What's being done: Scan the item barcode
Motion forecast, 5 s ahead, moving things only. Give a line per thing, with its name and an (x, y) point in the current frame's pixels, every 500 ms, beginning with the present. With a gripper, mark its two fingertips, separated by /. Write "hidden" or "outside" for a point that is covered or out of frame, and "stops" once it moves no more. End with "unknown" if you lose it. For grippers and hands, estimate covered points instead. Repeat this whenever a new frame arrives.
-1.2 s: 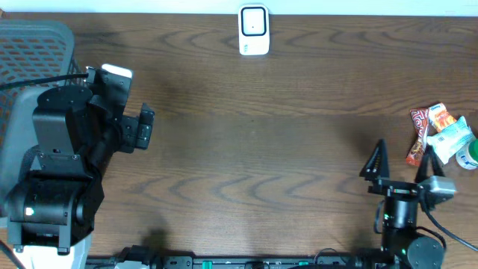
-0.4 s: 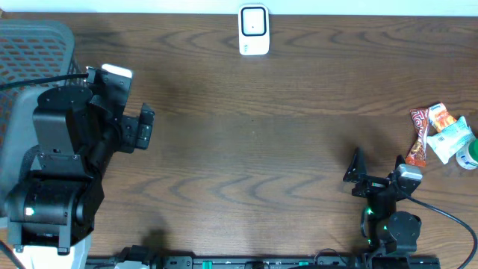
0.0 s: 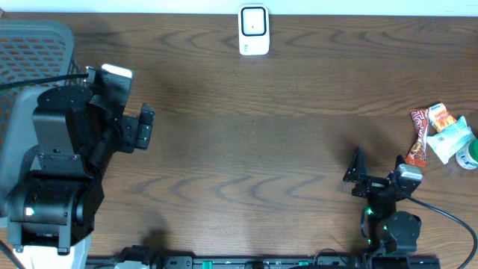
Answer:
robot's left gripper: (89, 91)/(142, 106) (89, 91)/(142, 106) (89, 69)/(147, 84) (117, 118)/(167, 132) (131, 138)/(176, 148) (131, 146)/(172, 150) (133, 151)/(173, 155) stops

